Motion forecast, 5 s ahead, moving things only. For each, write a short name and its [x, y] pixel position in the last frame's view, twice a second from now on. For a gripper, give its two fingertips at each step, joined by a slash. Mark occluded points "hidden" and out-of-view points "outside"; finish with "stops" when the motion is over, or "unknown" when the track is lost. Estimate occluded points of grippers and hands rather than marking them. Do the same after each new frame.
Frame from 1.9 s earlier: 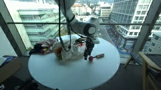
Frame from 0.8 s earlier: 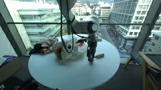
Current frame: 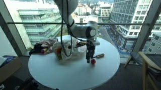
red ball: [93, 61] [93, 62] [92, 62] [87, 58] [80, 52] [72, 46] [67, 46] [64, 48] [61, 49] hidden hidden
gripper: [89, 63]/[92, 59] [89, 65]/[92, 61] [90, 65]/[92, 62] [88, 65]/[90, 62] [79, 58]/[80, 56] [72, 49]/[73, 47] [68, 50]/[68, 48] [61, 53]/[60, 51] [62, 52]/[60, 50] [64, 51]/[62, 49] [63, 49]/[62, 47]

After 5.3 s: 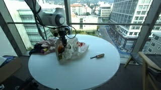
gripper: [65, 47]/[63, 45] [67, 47]/[65, 44] [65, 47]/[62, 44] [63, 47]/[60, 43] [64, 48]/[61, 45] [69, 53]/[65, 51] [67, 52]/[62, 51] [69, 51]/[63, 51] [66, 53]/[61, 54] [68, 52]/[64, 54] [68, 53]/[66, 54]

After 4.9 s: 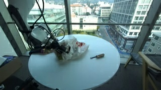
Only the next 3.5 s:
white plastic bag with red print: [70, 49] [70, 49] [70, 49] [70, 49] [69, 48] [70, 46] [70, 49] [70, 52]
gripper: [68, 53]/[65, 54] [68, 54]/[67, 54] [65, 55]/[65, 55] [61, 52]/[61, 52] [59, 46]/[60, 46] [60, 41]/[60, 41] [63, 44]/[65, 45] [57, 42]/[63, 45]

